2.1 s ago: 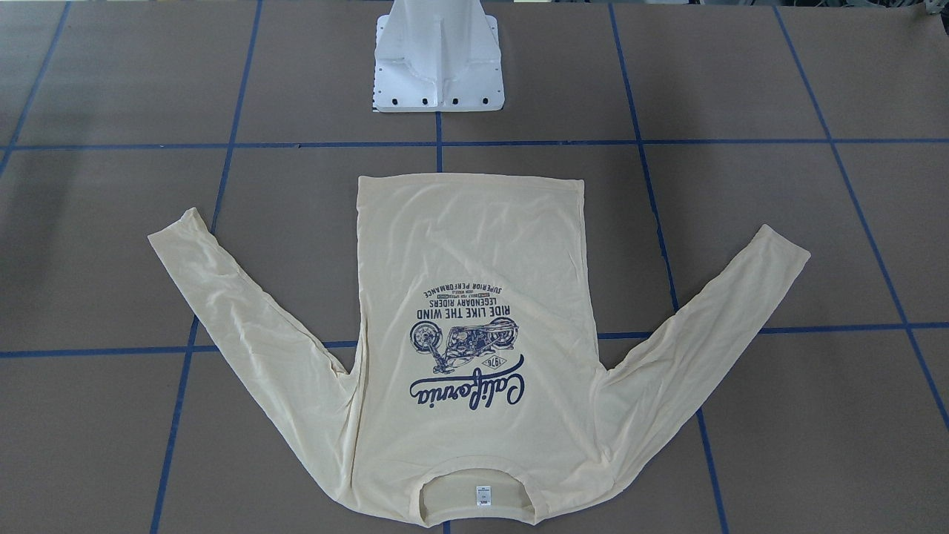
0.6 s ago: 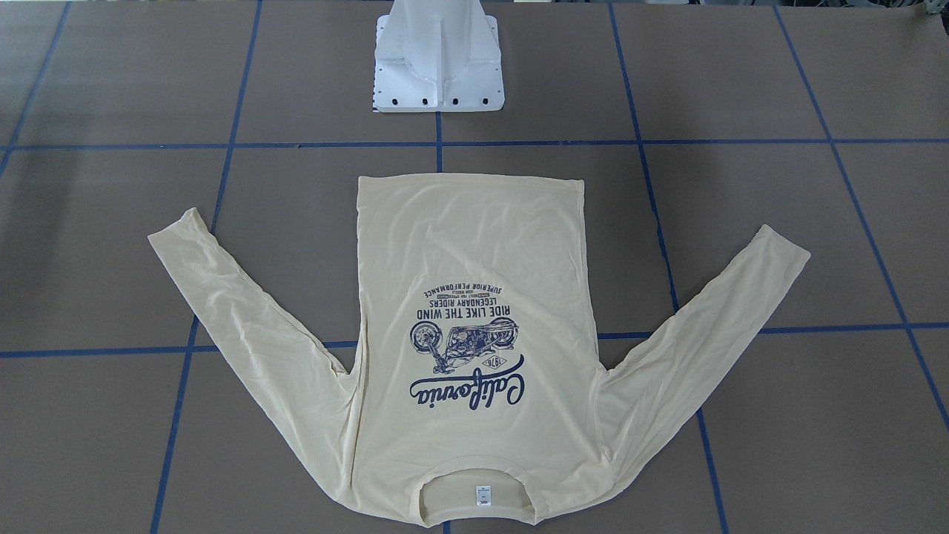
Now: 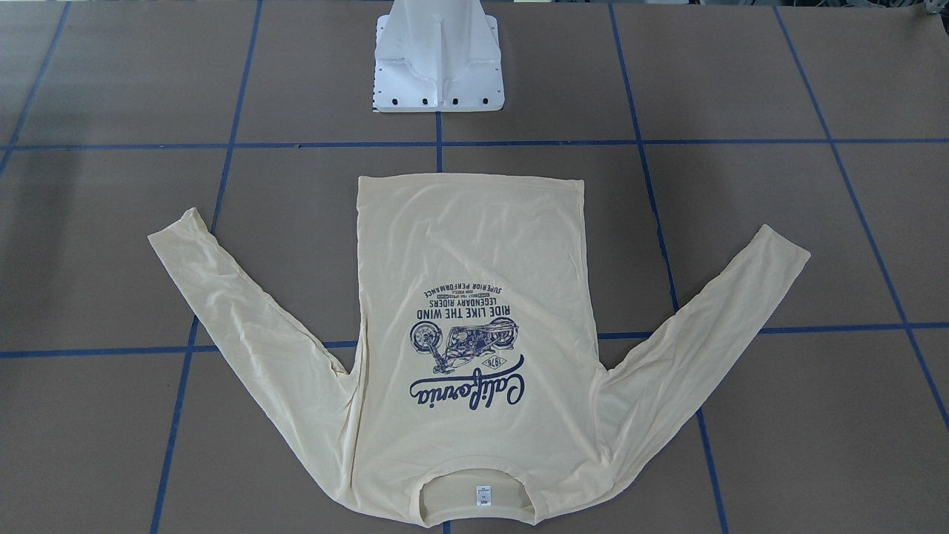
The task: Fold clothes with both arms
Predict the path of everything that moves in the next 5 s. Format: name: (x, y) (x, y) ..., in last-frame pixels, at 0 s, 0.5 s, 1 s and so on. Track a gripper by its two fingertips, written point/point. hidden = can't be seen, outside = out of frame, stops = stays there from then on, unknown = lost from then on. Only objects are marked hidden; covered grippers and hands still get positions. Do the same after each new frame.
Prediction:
robot's right gripper: outside outside (133, 226)/(80, 234) (202, 219)/(151, 222) (210, 215)/(173, 218) (207, 215)/(184, 217) (206, 215)/(184, 216) (195, 218)/(191, 218) (174, 229)/(173, 229) (205, 255)/(205, 255) (283, 278)/(283, 278)

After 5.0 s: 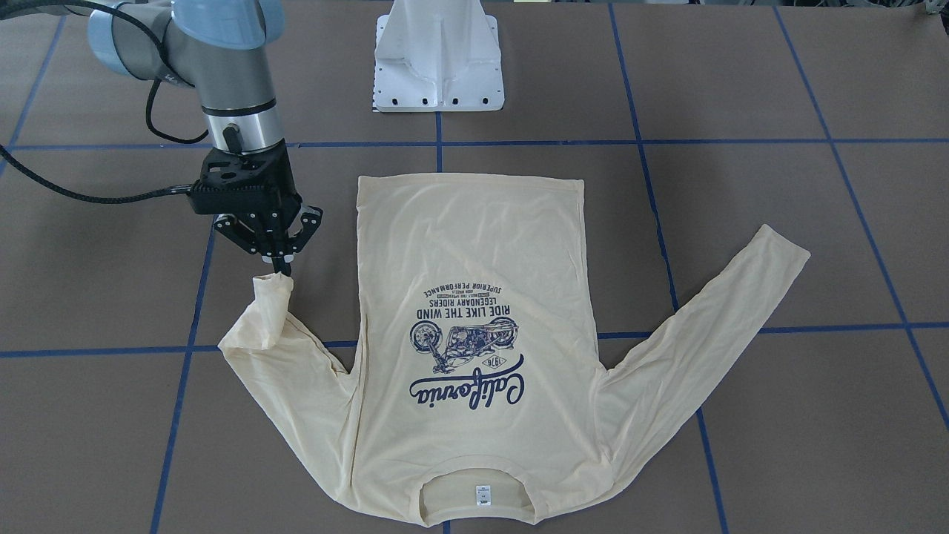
cream long-sleeve printed shirt: (492, 359) (502, 360) (508, 359) (515, 358) stops
robot's left gripper: outside outside outside outside outside outside outside outside outside outside outside/(886, 237)
robot's right gripper: (285, 278)/(285, 278) (386, 307)/(386, 307) (508, 355)/(508, 355) (606, 377)/(606, 378) (636, 354)/(636, 354) (646, 351)/(613, 360) (664, 344)/(597, 357) (588, 321)/(519, 328) (389, 294)/(319, 309) (121, 246)/(41, 272) outside

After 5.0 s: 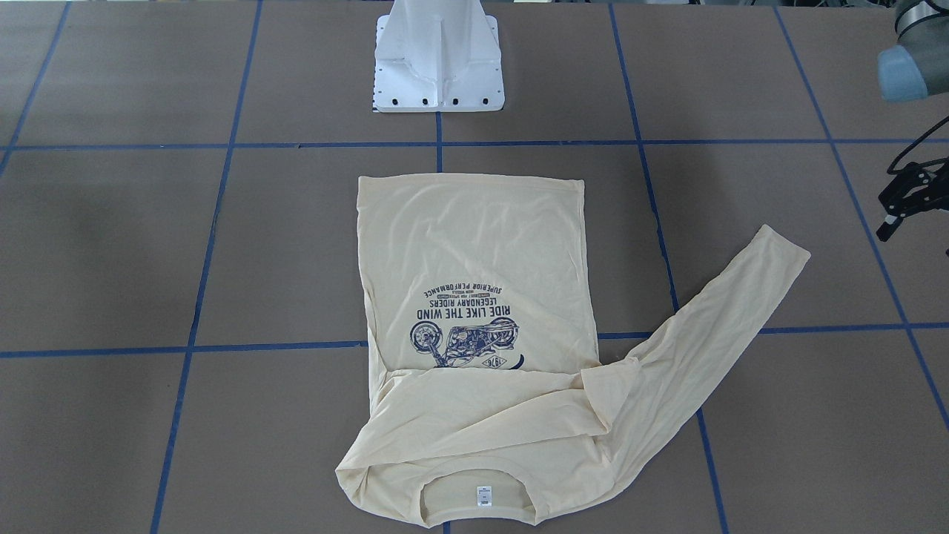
robot's left gripper: outside/(885, 238) (899, 282)/(843, 268) (850, 279)/(808, 270) (835, 271)/(806, 265) (824, 267)/(797, 261) (813, 260)/(792, 255) (811, 257)/(790, 252) (810, 257)/(792, 253) (799, 255)/(799, 255) (789, 245)/(788, 245) (755, 256)/(755, 256)

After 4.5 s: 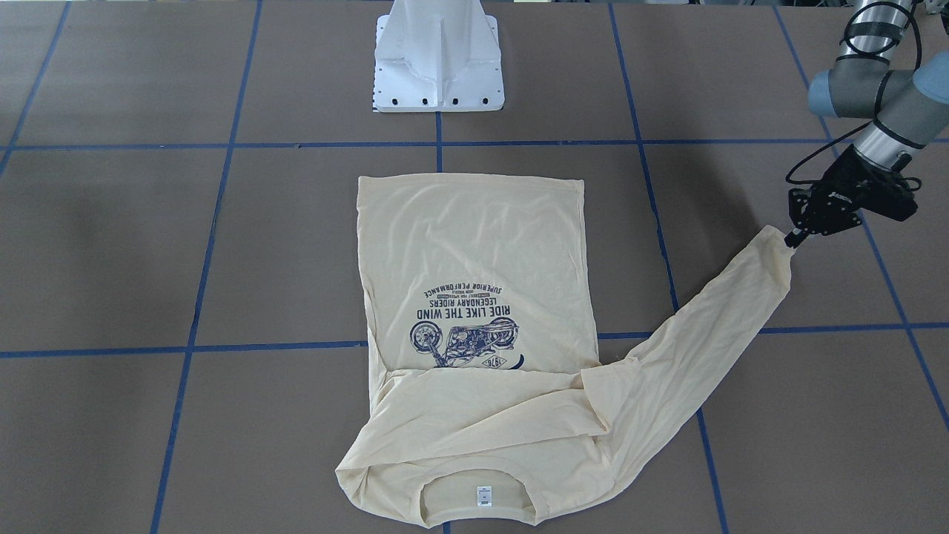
cream long-sleeve printed shirt: (519, 357) (512, 358) (505, 359) (497, 358) (491, 357) stops
robot's left gripper: (788, 245)/(788, 245) (761, 253)/(760, 253) (687, 276)/(687, 276) (604, 311)/(604, 311) (486, 346)/(486, 346) (402, 365)/(401, 365) (385, 399)/(384, 399) (356, 394)/(335, 395) (376, 377)/(311, 375) (464, 291)/(401, 283) (570, 189)/(511, 173)
robot's right gripper: outside outside outside outside outside outside outside outside outside (44, 226)/outside (177, 182)/(112, 196)

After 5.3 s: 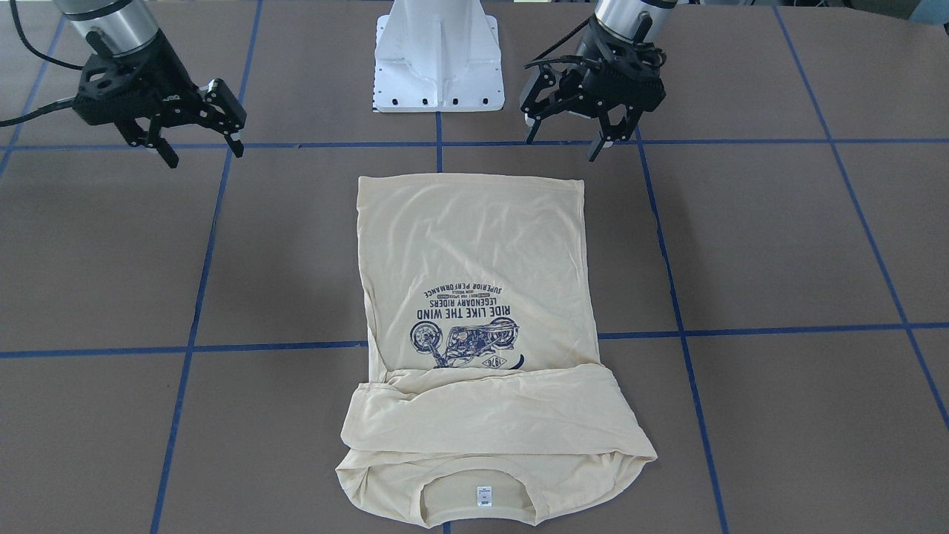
robot's left gripper: (586, 159)/(529, 143) (586, 149)/(535, 141) (603, 168)/(558, 163) (602, 187)/(562, 183) (596, 188)/(561, 185) (591, 193)/(563, 190) (584, 192)/(569, 191) (584, 191)/(569, 190) (582, 190)/(569, 189) (579, 188)/(570, 188) (574, 186)/(573, 186)
robot's right gripper: (239, 156)/(179, 167) (308, 132)/(255, 138) (325, 127)/(273, 132) (323, 132)/(271, 136) (323, 132)/(271, 136) (323, 132)/(271, 136) (322, 132)/(270, 137) (322, 133)/(270, 137) (322, 134)/(270, 138) (322, 135)/(270, 139) (338, 149)/(286, 152)

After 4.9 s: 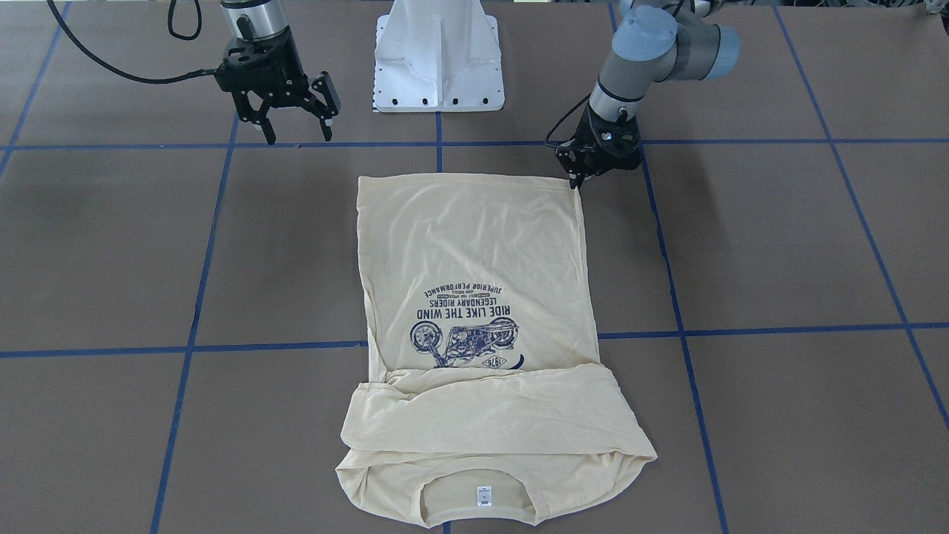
cream long-sleeve printed shirt: (485, 355) (485, 355) (485, 355) (485, 355) (485, 355) (485, 355) (485, 355) (481, 323) (475, 270) (470, 225) (473, 248)
robot's left gripper: (574, 187)/(574, 187) (573, 185)/(572, 185) (572, 185)/(571, 185) (572, 185)/(571, 185) (572, 185)/(571, 185) (572, 185)/(572, 185) (572, 185)/(572, 185) (569, 158)/(568, 158) (567, 86)/(567, 86) (559, 52)/(558, 52) (559, 98)/(558, 97)
robot's right gripper: (329, 141)/(277, 145) (369, 166)/(321, 168) (371, 178)/(335, 180) (366, 182)/(342, 183) (370, 184)/(348, 185) (371, 185)/(353, 185) (363, 184)/(362, 184) (357, 161)/(356, 161) (332, 100)/(331, 100) (329, 82)/(328, 82) (350, 128)/(349, 128)

